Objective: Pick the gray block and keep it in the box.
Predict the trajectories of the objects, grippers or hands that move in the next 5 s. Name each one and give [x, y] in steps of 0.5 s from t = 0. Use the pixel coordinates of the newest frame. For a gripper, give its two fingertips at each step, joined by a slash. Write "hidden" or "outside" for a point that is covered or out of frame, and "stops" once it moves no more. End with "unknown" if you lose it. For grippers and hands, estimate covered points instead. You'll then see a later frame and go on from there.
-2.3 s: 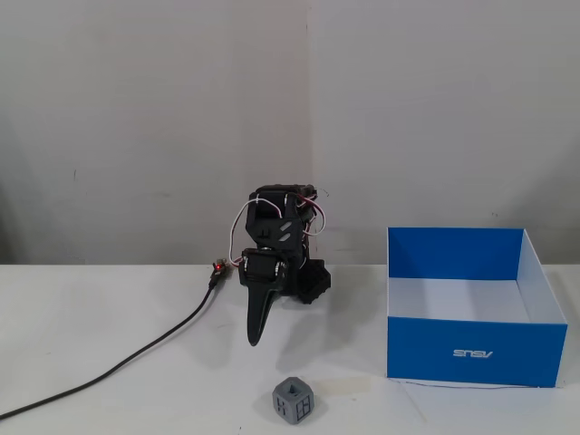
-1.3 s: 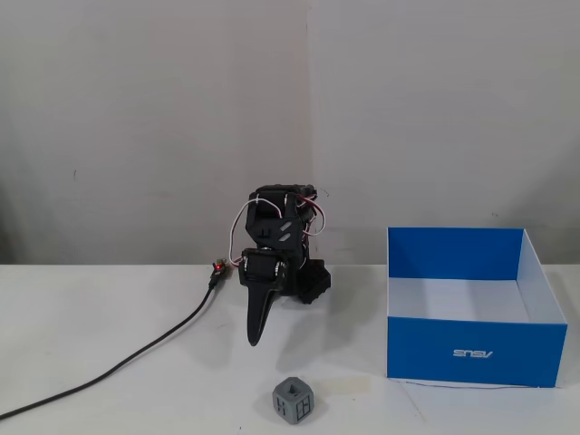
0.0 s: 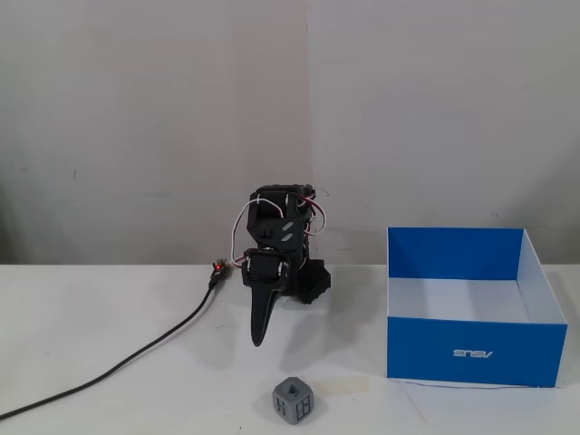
gripper: [262, 347]/[262, 347] [266, 341]/[266, 341] [261, 335]/[261, 335] [258, 344]/[258, 344] [259, 369]/[264, 375] [276, 369]/[288, 380] [285, 372]/[303, 389] [283, 379]/[301, 396] [284, 386]/[301, 405] [284, 389]/[301, 409] [284, 391]/[297, 406]

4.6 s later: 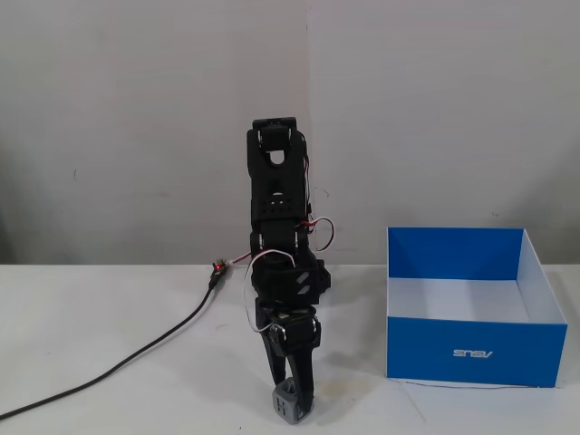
gray block: [293, 400] [287, 398] [284, 391] [313, 349] [378, 289] [433, 239] [450, 246] [468, 292] hidden hidden hidden
gripper: [284, 390]/[302, 410] [284, 393]/[296, 406] [284, 391]/[295, 404] [307, 356]/[321, 363] [380, 298]/[399, 298] [429, 246]/[450, 241] [440, 246]/[461, 241] [447, 254]/[479, 248] [430, 264]/[440, 264] [355, 294]/[360, 294] [288, 318]/[288, 318]

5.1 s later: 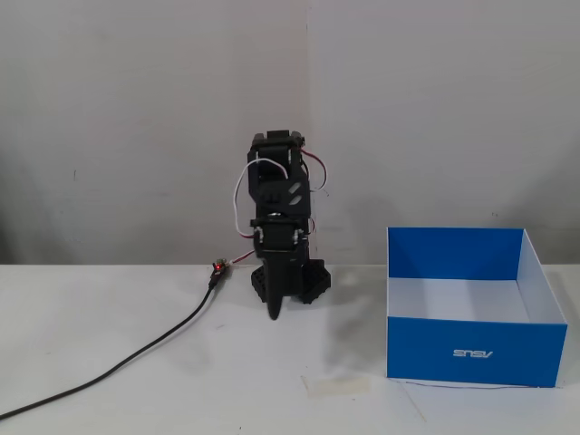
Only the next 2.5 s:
gripper: [279, 321]/[279, 321] [264, 329]/[263, 328] [263, 341]/[263, 340] [265, 348]/[264, 348] stops

